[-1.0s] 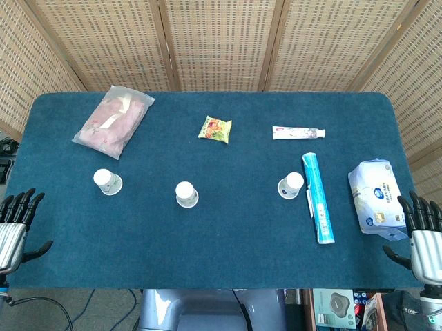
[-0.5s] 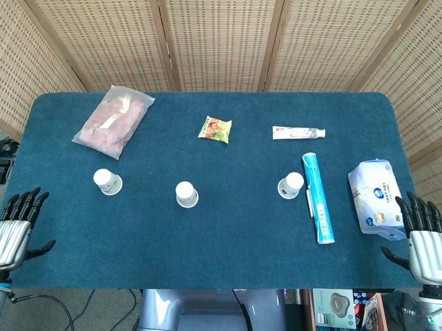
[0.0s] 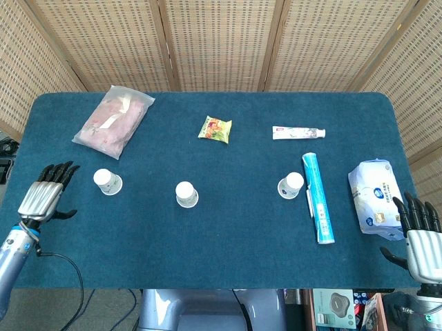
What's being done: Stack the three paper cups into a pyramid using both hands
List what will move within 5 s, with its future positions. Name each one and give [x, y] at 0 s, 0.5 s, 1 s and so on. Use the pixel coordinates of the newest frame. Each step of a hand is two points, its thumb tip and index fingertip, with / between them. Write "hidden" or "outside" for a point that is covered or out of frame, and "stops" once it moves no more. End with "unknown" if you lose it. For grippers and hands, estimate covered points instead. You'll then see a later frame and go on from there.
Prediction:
white paper cup: [108, 182] [108, 182] [107, 178] [130, 183] [156, 191] [160, 188] [162, 191] stops
left robot hand: [76, 211]/[79, 166] [102, 196]/[106, 160] [103, 187]/[105, 163] [126, 191]/[131, 170] [151, 198]/[158, 176] [154, 195]/[162, 172] [157, 205]/[171, 167] [93, 194]/[90, 148] [61, 209]/[49, 162] [58, 210]/[45, 163] [56, 209]/[43, 162]
right robot hand: [381, 248]/[394, 197] [384, 246]/[398, 196] [385, 246]/[400, 196] [386, 246]/[401, 196] [388, 245]/[404, 195] [389, 245]/[407, 195] [391, 244]/[409, 194] [374, 241]/[383, 190] [331, 218]/[322, 170] [300, 198]/[289, 161] [286, 190]/[281, 169]

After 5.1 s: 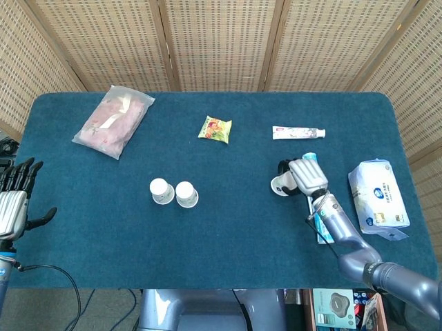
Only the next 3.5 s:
white paper cup: [286, 183] [222, 166] [178, 177] [166, 183] stops
left robot hand: [56, 208]/[43, 162] [59, 208]/[47, 161] [57, 206]/[45, 161] [56, 206]/[44, 160] [57, 206]/[45, 161] [56, 206]/[44, 161] [58, 210]/[47, 164] [61, 223]/[51, 175]
right robot hand: [283, 188]/[279, 171] [224, 174]/[212, 154] [178, 184]/[163, 167] [165, 190]/[149, 173] [166, 194]/[150, 175] [170, 196]/[143, 164] [238, 175]/[212, 134] [325, 200]/[312, 153]

